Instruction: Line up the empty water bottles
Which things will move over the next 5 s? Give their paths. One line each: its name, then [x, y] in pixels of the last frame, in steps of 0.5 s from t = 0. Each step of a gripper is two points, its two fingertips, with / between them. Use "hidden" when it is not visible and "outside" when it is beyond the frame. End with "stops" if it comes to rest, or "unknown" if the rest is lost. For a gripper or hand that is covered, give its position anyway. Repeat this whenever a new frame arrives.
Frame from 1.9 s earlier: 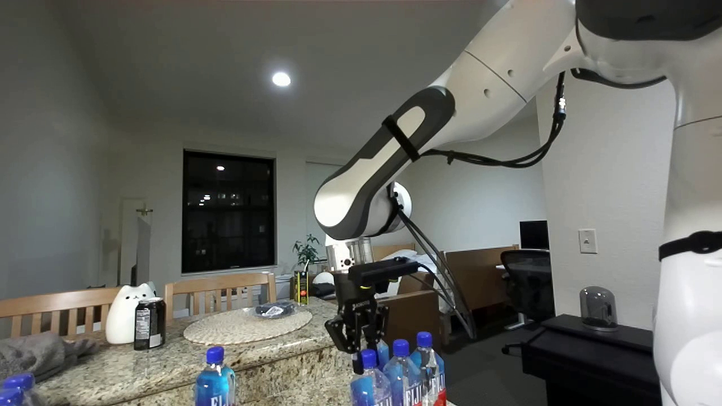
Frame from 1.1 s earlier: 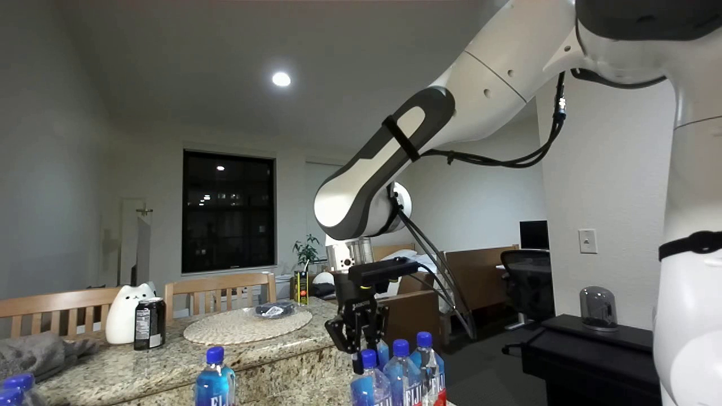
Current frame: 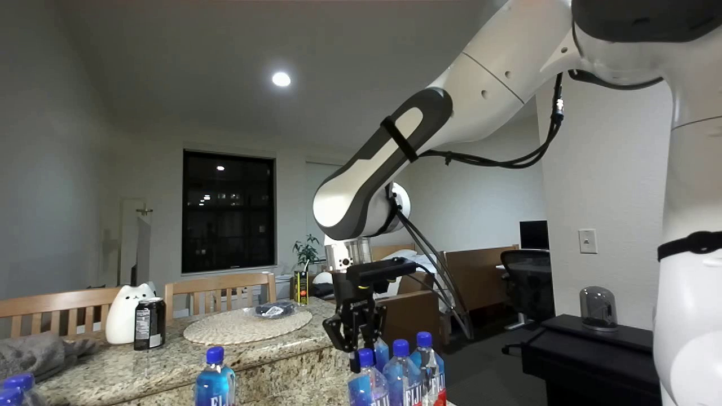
gripper: [371, 365]/[357, 371] [375, 367]/[353, 378] [354, 348]/[317, 362] [338, 320]/[303, 328] [349, 311]/[315, 317] [288, 314]/[249, 321] [242, 336]/[198, 345] [237, 347]/[192, 358] [220, 356]/[178, 369] [214, 357]/[182, 369] [224, 348]/[181, 365]

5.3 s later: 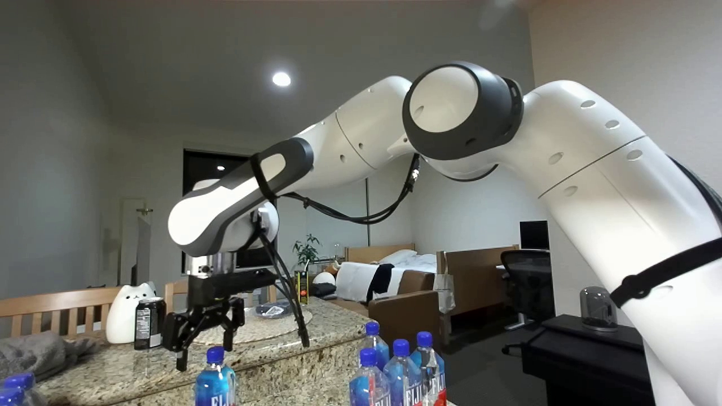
Fiji water bottle with blue cap: [214, 389] [211, 390] [209, 390] [209, 388] [215, 375] [232, 374] [250, 381] [267, 388] [285, 394] [308, 395] [319, 396]
gripper: [227, 350]/[184, 368] [219, 360]/[191, 373] [214, 363]/[198, 370] [215, 361]/[199, 368] [221, 338]/[205, 343] [243, 338]/[225, 343] [258, 356]/[240, 362] [268, 375]/[250, 382] [289, 371]/[272, 379] [315, 379]/[300, 388] [320, 376]/[306, 385]

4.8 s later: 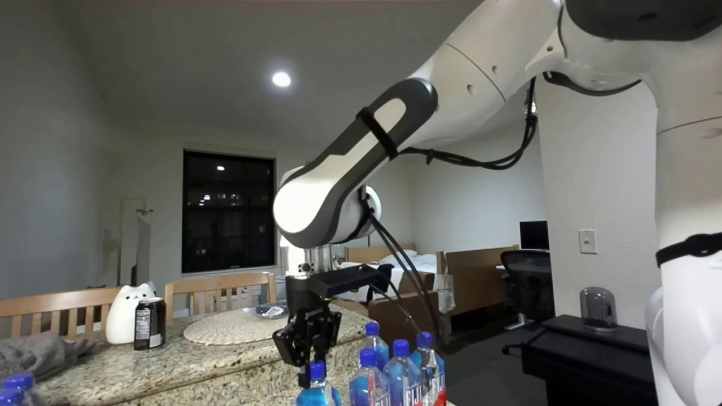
Fiji water bottle with blue cap: [318, 396] [320, 396] [326, 395] [331, 396] [332, 396] [334, 396] stops
gripper: [320, 377]/[306, 385] [320, 376]/[306, 385] [327, 374]/[313, 382] [333, 374]/[319, 382] [333, 375]/[319, 383] [336, 374]/[321, 382] [339, 375]/[324, 383] [340, 375]/[325, 383] [341, 367]/[314, 381] [307, 314]/[267, 323] [345, 287]/[310, 291]

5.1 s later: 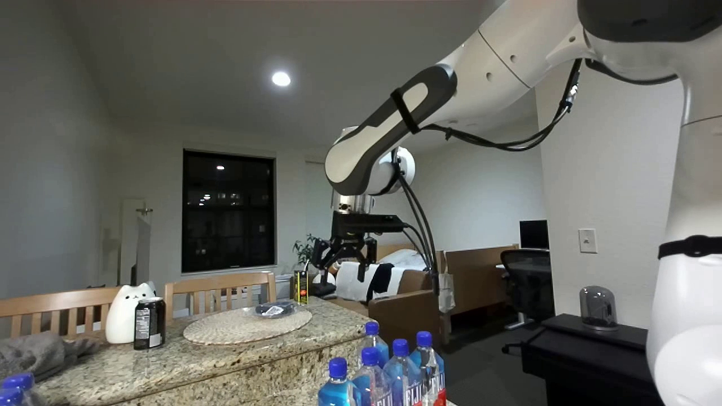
Fiji water bottle with blue cap: [373, 359] [373, 359] [373, 359] [373, 359] [373, 359] [373, 359] [373, 359] [373, 359] [373, 359] [373, 359] [360, 345]
gripper: [359, 282]/[325, 286] [366, 292]/[328, 290] [364, 294]/[326, 291] [381, 309]/[347, 300] [386, 324]/[359, 312] [378, 327]/[362, 316] [380, 333]/[364, 323] [379, 340]/[363, 332] [386, 337]/[368, 329] [382, 339]/[372, 335] [374, 328]/[365, 324]

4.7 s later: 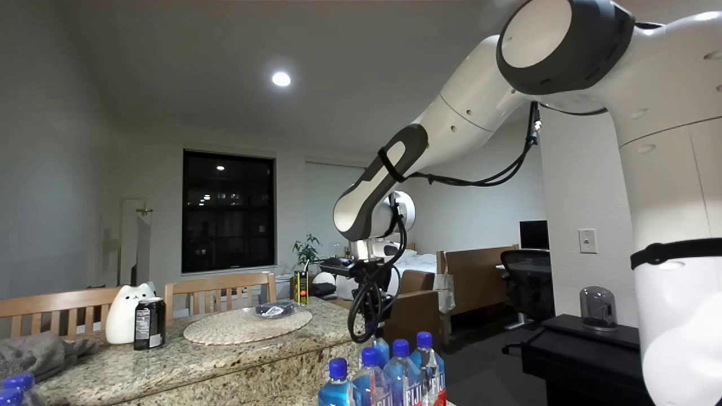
Fiji water bottle with blue cap: [373, 359] [348, 333] [285, 325] [250, 333] [235, 351] [239, 367] [254, 380] [265, 389] [266, 391] [273, 394] [285, 397]
gripper: [379, 338]/[371, 334] [360, 308]/[351, 304] [303, 282]/[290, 278] [256, 300]/[239, 296] [257, 301]/[239, 297] [246, 335]/[225, 336] [263, 353]/[242, 357] [274, 361]/[254, 365] [276, 363]/[255, 368] [282, 369]/[260, 375] [295, 381]/[273, 388]

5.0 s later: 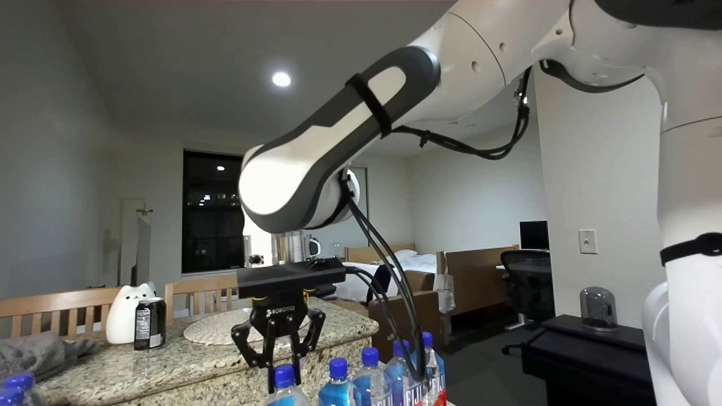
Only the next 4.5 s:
Fiji water bottle with blue cap: [285, 397] [294, 398] [303, 398] stops
gripper: [295, 381]/[273, 388] [308, 383]/[287, 389] [313, 381]/[292, 388] [314, 386]/[293, 392] [312, 384]/[292, 390] [312, 384]/[292, 390] [320, 382]/[281, 394] [285, 296]/[235, 297] [332, 262]/[286, 268] [368, 272]/[326, 283]

